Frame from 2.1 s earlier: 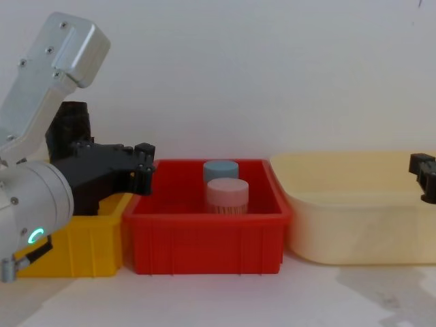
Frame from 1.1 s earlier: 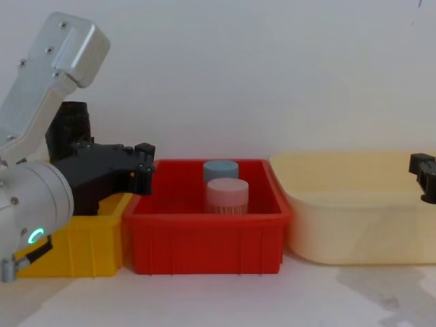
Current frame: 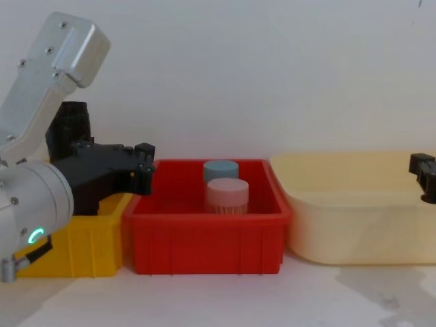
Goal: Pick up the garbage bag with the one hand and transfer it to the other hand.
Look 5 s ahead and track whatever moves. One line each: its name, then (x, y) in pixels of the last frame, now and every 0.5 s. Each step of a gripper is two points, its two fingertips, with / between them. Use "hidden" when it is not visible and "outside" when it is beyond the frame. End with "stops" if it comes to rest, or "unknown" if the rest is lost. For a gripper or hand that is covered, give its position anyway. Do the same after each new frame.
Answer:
left gripper: (143, 153)/(149, 155) (143, 153)/(149, 155) (142, 152)/(152, 155) (134, 147)/(164, 159) (122, 143)/(176, 163) (118, 135)/(178, 157) (102, 101)/(166, 122) (58, 74)/(122, 92) (0, 92)/(57, 108) (0, 108)/(53, 124) (5, 120)/(63, 134)
right gripper: (414, 163)/(420, 162) (414, 163)/(420, 162) (410, 163)/(423, 162) (396, 164)/(432, 160) (384, 166)/(435, 158) (381, 160)/(435, 152) (373, 129)/(432, 123) (340, 102)/(403, 97) (283, 112)/(343, 104) (244, 122)/(302, 112) (223, 125)/(281, 114)

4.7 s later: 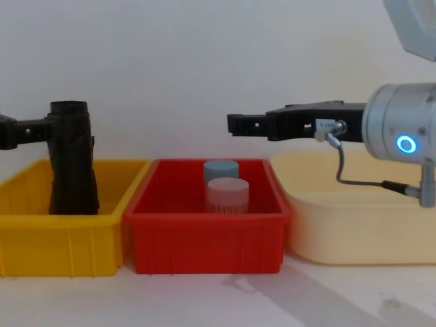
left gripper: (0, 113)/(56, 129) (9, 124)/(68, 138) (29, 133)/(85, 142) (48, 140)/(100, 146) (53, 142)/(104, 148) (54, 143)/(106, 149) (55, 143)/(107, 149) (55, 143)/(106, 149) (56, 143)/(105, 149) (63, 143)/(101, 148) (74, 142)/(95, 147)
right gripper: (232, 123)/(290, 113) (217, 126)/(275, 115) (212, 124)/(269, 115) (210, 128)/(265, 118) (205, 145)/(260, 131) (202, 163)/(254, 146) (203, 177)/(253, 158) (201, 184)/(249, 166) (200, 191)/(245, 174) (201, 195)/(238, 181) (203, 193)/(232, 183)

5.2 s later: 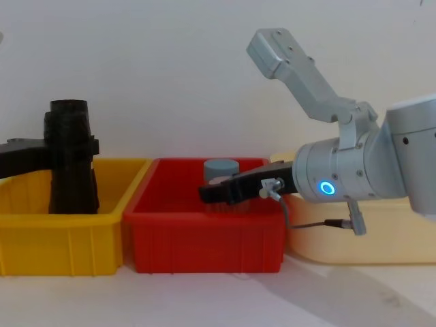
black garbage bag roll: (70, 178) (69, 163) (75, 87) (132, 45) (197, 20) (267, 29) (310, 45) (326, 55) (334, 60) stops
pink-lidded toothpick jar: (228, 212) (229, 202) (245, 129) (302, 87) (364, 70) (418, 103) (435, 140) (432, 180) (431, 196) stops
left gripper: (75, 142)/(93, 147) (74, 129)/(92, 134) (80, 56)/(99, 59) (136, 21)/(154, 22) (199, 0)/(217, 0) (271, 4)/(287, 4) (315, 13)/(332, 14) (332, 23)/(349, 23) (341, 27)/(357, 28) stops
right gripper: (203, 193)/(231, 183) (204, 181)/(232, 172) (221, 103)/(249, 97) (279, 61)/(307, 57) (342, 46)/(370, 42) (398, 80)/(422, 76) (419, 103)/(435, 98) (418, 107)/(435, 102) (410, 104)/(435, 98) (391, 105)/(429, 95) (371, 106)/(415, 93)

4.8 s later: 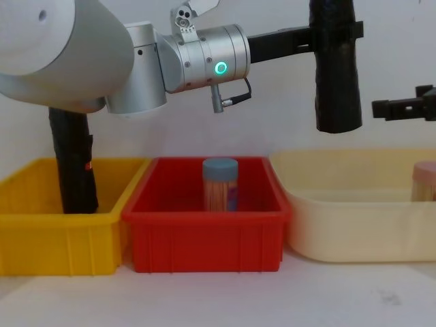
black garbage bag roll: (336, 62) (336, 62) (336, 62) (336, 62) (336, 62) (336, 62) (332, 62) (329, 63) (332, 62) (353, 85) (390, 141)
left gripper: (343, 29)/(360, 29) (343, 29)/(360, 29) (343, 29)/(360, 29) (343, 29)/(360, 29) (343, 29)/(360, 29) (343, 29)/(360, 29) (343, 29)/(359, 29) (341, 29)/(361, 29) (334, 31)/(368, 29) (329, 31)/(373, 29) (329, 31)/(373, 29)
right gripper: (376, 109)/(421, 95) (363, 103)/(406, 89) (351, 96)/(392, 84) (338, 90)/(377, 79) (316, 93)/(362, 80) (303, 91)/(346, 80) (305, 90)/(331, 81) (305, 90)/(322, 82) (310, 87)/(326, 79) (334, 82)/(357, 76) (375, 84)/(413, 77)

